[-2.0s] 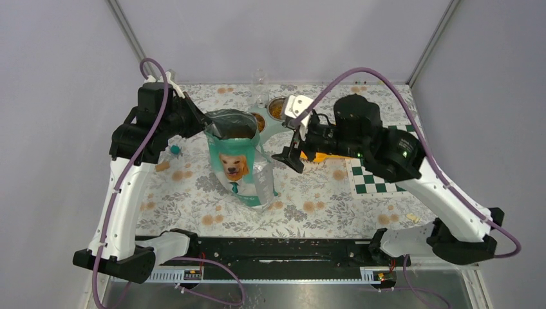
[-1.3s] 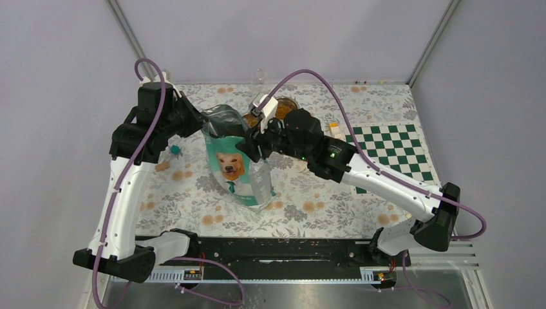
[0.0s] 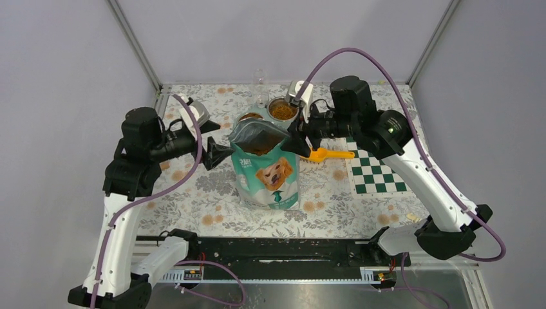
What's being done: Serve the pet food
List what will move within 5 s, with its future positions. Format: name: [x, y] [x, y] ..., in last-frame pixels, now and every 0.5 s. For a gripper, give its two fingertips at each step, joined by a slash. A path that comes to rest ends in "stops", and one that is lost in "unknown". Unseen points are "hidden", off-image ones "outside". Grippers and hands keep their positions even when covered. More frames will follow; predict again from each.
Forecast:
robot's left gripper: [221, 126]/[235, 148] [230, 127]/[240, 151] [233, 122]/[242, 150] [236, 129]/[241, 146] [235, 135]/[236, 136] [229, 139]/[229, 139] [229, 140]/[231, 145] [233, 127]/[240, 149] [242, 132]/[245, 148] [236, 139]/[237, 140] [230, 135]/[230, 136]
robot's right gripper: [281, 147]/[286, 132] [284, 151]/[287, 139] [284, 151]/[285, 140] [285, 146]/[285, 146] [293, 146]/[293, 146] [296, 145]/[296, 145] [296, 150]/[296, 146] [286, 155]/[287, 143] [286, 149]/[286, 149] [293, 141]/[293, 141] [290, 132]/[290, 132]

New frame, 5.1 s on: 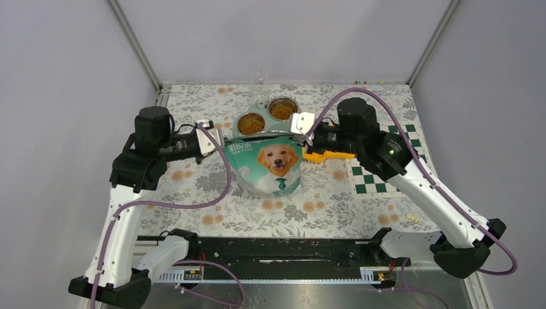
robot's left gripper: [231, 140]/[231, 141] [232, 133]/[236, 145] [235, 138]/[237, 145] [234, 143]/[235, 147] [235, 134]/[235, 135] [235, 134]/[236, 140] [237, 126]/[241, 144] [245, 128]/[247, 142] [245, 131]/[246, 138] [245, 135]/[245, 136] [245, 136]/[246, 136]
robot's right gripper: [291, 136]/[292, 133] [294, 153]/[297, 132] [285, 146]/[289, 122] [284, 140]/[284, 137] [288, 134]/[288, 134] [296, 149]/[297, 134] [279, 132]/[284, 108] [268, 144]/[269, 127] [266, 143]/[266, 138] [268, 140]/[268, 135] [269, 138]/[269, 136]

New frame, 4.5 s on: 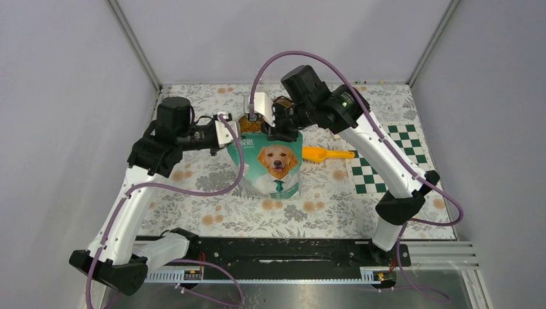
robot's right gripper: [268, 139]/[268, 136] [270, 139]/[270, 135] [280, 138]/[280, 138] [290, 135]/[290, 135] [296, 135]/[296, 135] [285, 138]/[285, 129] [259, 142]/[259, 138] [253, 140]/[253, 136] [249, 139]/[249, 136] [268, 138]/[268, 138] [278, 137]/[278, 137]

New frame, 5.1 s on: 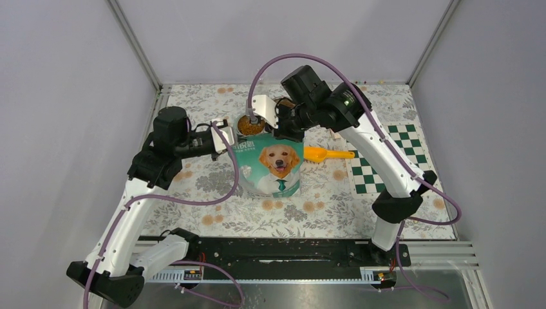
robot's left gripper: [246, 138]/[246, 138] [246, 138]/[246, 139] [245, 138]/[246, 139] [250, 131]/[252, 141] [269, 134]/[270, 144] [269, 137]/[269, 137] [264, 135]/[264, 136] [251, 136]/[251, 137] [226, 139]/[226, 140] [218, 138]/[219, 143] [235, 121]/[242, 141]
robot's right gripper: [278, 137]/[278, 137] [287, 135]/[287, 134] [290, 133]/[290, 133] [286, 135]/[286, 135] [285, 135]/[285, 135] [286, 135]/[286, 135] [285, 131]/[285, 131] [285, 131]/[285, 131] [282, 133]/[282, 133] [286, 140]/[289, 130] [268, 150]/[270, 127]

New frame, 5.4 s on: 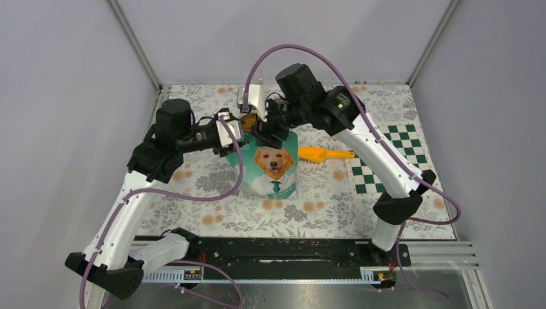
robot's left gripper: [246, 124]/[250, 141] [249, 130]/[251, 137] [249, 137]/[249, 138] [249, 136]/[249, 137] [250, 136]/[250, 137] [243, 138]/[243, 138] [250, 127]/[253, 146] [266, 126]/[268, 146] [272, 126]/[274, 144] [277, 129]/[278, 141] [276, 136]/[276, 137]
robot's right gripper: [256, 144]/[258, 126] [256, 139]/[256, 139] [258, 139]/[258, 139] [268, 139]/[268, 139] [285, 137]/[285, 137] [339, 132]/[339, 132] [309, 149]/[316, 128] [285, 146]/[288, 131] [281, 139]/[281, 139] stops

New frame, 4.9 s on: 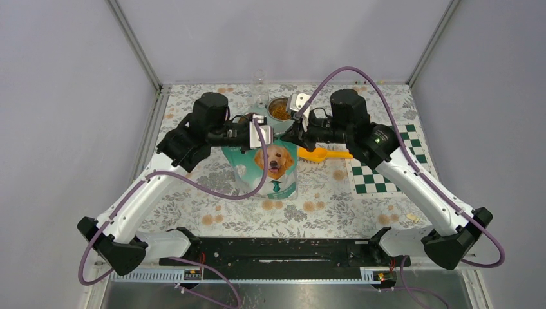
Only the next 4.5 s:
teal dog food bag: [264, 164] [265, 165] [270, 162] [278, 158] [280, 157] [280, 157] [280, 157] [279, 160] [278, 166] [279, 166]
robot's left gripper: [277, 137]/[277, 137] [268, 137]/[268, 137] [243, 132]/[244, 133] [201, 133]/[201, 134] [222, 112]/[231, 133] [242, 102]/[248, 127] [243, 104]/[249, 129] [242, 107]/[248, 132] [247, 115]/[251, 142] [261, 123]/[262, 150]
robot's right gripper: [282, 136]/[282, 136] [285, 135]/[285, 135] [288, 135]/[288, 135] [296, 136]/[297, 136] [276, 131]/[283, 112] [269, 123]/[270, 121] [268, 130]/[271, 124] [271, 132]/[271, 132] [266, 143]/[266, 141] [278, 142]/[280, 132]

